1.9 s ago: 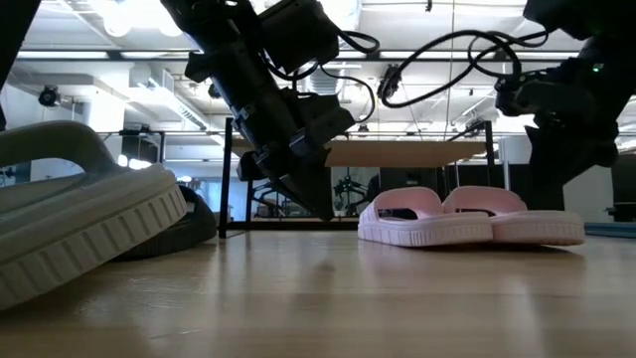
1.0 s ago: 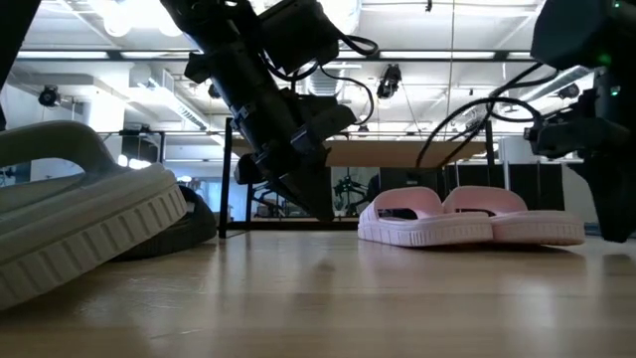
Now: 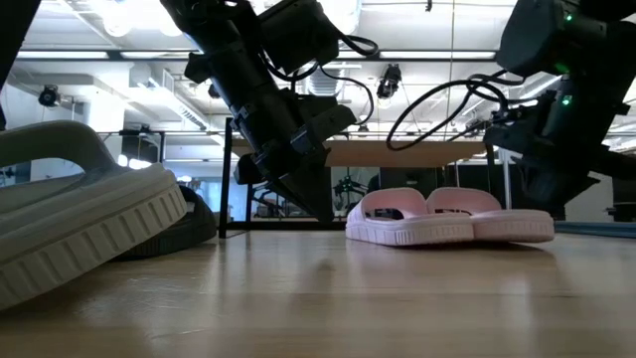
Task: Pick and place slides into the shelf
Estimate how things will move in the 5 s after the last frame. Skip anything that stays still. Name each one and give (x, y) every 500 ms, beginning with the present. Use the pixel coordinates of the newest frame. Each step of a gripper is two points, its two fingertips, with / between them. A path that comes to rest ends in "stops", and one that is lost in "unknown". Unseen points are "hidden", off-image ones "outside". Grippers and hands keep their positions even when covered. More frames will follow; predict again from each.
robot's left gripper: (328, 219)/(328, 219) (356, 216)/(356, 216) (359, 234)/(359, 234) (366, 221)/(366, 221) (370, 207)/(370, 207) (270, 101)/(270, 101) outside outside outside outside (36, 88)/(36, 89)
robot's right gripper: (526, 223)/(528, 224) (490, 167)/(493, 168) (476, 120)/(478, 122) (482, 127)/(484, 129) (496, 137)/(497, 138) (497, 138)/(498, 139) (492, 135)/(494, 136) (489, 133)/(491, 135) (482, 128)/(484, 129) (485, 134)/(487, 135) (497, 153)/(498, 154)

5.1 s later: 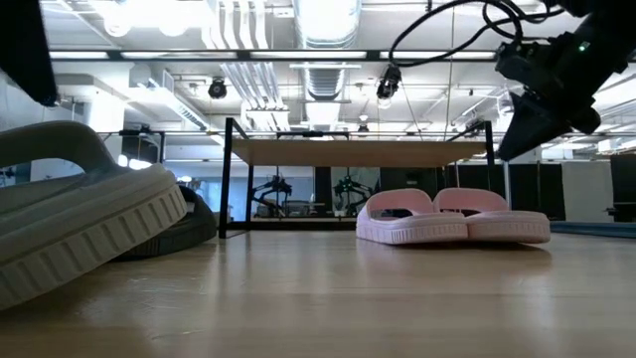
off-white slide: (75, 213) (71, 204) (66, 165) (119, 87) (312, 74) (318, 117) (339, 185) (332, 224) stops
black slide: (137, 225) (146, 225) (154, 225) stops
robot's left gripper: (45, 95)/(48, 97) (58, 139)/(64, 154) (51, 155)/(53, 160) (158, 68)/(158, 68) (328, 73)/(328, 73) (338, 131)/(338, 132) (349, 152)/(349, 160) (298, 131)/(300, 133) (212, 118)/(220, 110) (192, 119)/(184, 118) (294, 113)/(295, 114)
robot's right gripper: (501, 158)/(502, 159) (508, 168)/(509, 168) (508, 168)/(509, 169) (506, 165)/(507, 166) (505, 164)/(507, 164) (506, 162)/(507, 163) (511, 165)/(513, 166) (508, 159)/(509, 160) (482, 119)/(484, 121) stops

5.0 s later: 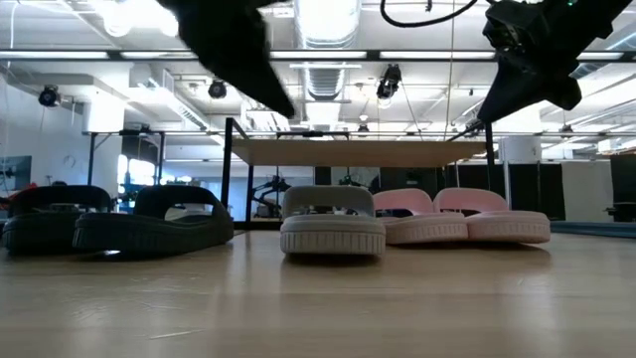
off-white slide: (332, 224) (332, 224) (333, 223) (336, 219) (344, 134) (365, 35) (377, 83) (374, 109) (376, 123) stops
robot's left gripper: (294, 113)/(295, 114) (334, 150)/(340, 158) (331, 180)/(337, 192) (331, 193)/(334, 200) (356, 102)/(356, 102) outside (375, 78)/(375, 78) (369, 104)/(369, 104) (367, 121)/(369, 123) (368, 117)/(372, 122) (371, 107)/(374, 112)
robot's right gripper: (481, 121)/(482, 122) (486, 85)/(487, 87) (501, 85)/(502, 86) (502, 91)/(503, 93) (500, 75)/(501, 76) (509, 74)/(510, 76) (514, 57)/(515, 58) (516, 54)/(517, 55) (519, 59)/(520, 61) (523, 66)/(524, 67) (523, 66)/(525, 68)

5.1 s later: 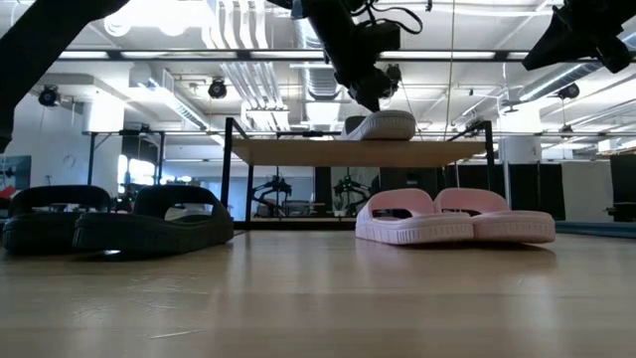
robot's left gripper: (370, 103)/(373, 108) (352, 78)/(357, 82) (329, 60)/(333, 62) (244, 53)/(247, 54) (198, 75)/(208, 73) (177, 151)/(182, 154) (171, 182)/(177, 186) (168, 194)/(173, 198) (169, 193)/(173, 197) (173, 191)/(178, 195) (197, 170)/(203, 172)
robot's right gripper: (523, 66)/(525, 68) (526, 69)/(527, 70) (528, 71)/(529, 72) (529, 73)/(530, 74) (529, 76)/(530, 77) (530, 79)/(532, 80) (531, 81)/(532, 82) (541, 89)/(542, 90) stops

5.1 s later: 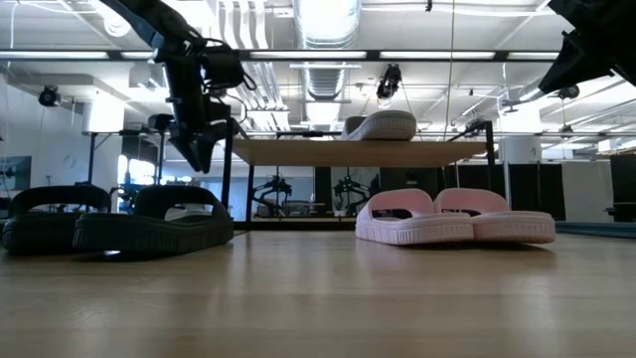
robot's left gripper: (199, 167)/(205, 169) (202, 167)/(209, 168) (188, 167)/(194, 170) (189, 167)/(194, 170) (172, 175)/(176, 178) (162, 191)/(165, 197) (170, 194)/(173, 199) (175, 190)/(178, 196) (167, 194)/(170, 201) (164, 198)/(167, 204) (167, 203)/(167, 203)

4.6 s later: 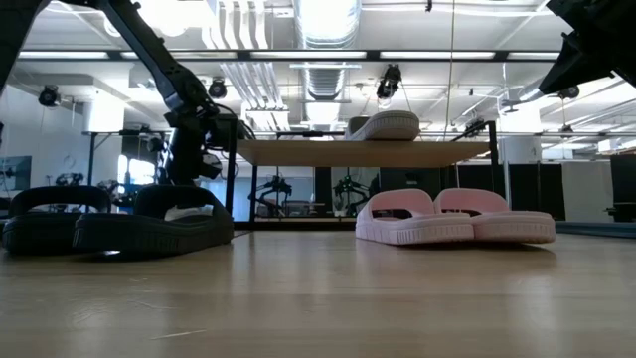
off-white slide: (187, 216) (186, 207) (200, 136) (259, 88) (308, 108) (308, 114) (320, 116) (325, 120) (321, 123) (321, 122) (315, 120)
robot's left gripper: (165, 198)/(167, 203) (164, 199)/(164, 199) (183, 136)/(183, 136) (250, 88)/(250, 88) (301, 106)/(301, 106) (303, 120)/(303, 120) (316, 125)/(317, 126) (324, 127)/(325, 129) (327, 134)/(328, 136) (326, 130)/(327, 132) (323, 131)/(324, 134)
robot's right gripper: (540, 90)/(542, 92) (541, 93)/(543, 95) (543, 100)/(544, 102) (542, 100)/(544, 101) (538, 95)/(540, 97) (538, 96)/(539, 97) (537, 96)/(539, 97) (537, 96)/(539, 97) (538, 96)/(539, 98) (518, 72)/(519, 74) (508, 62)/(509, 64)

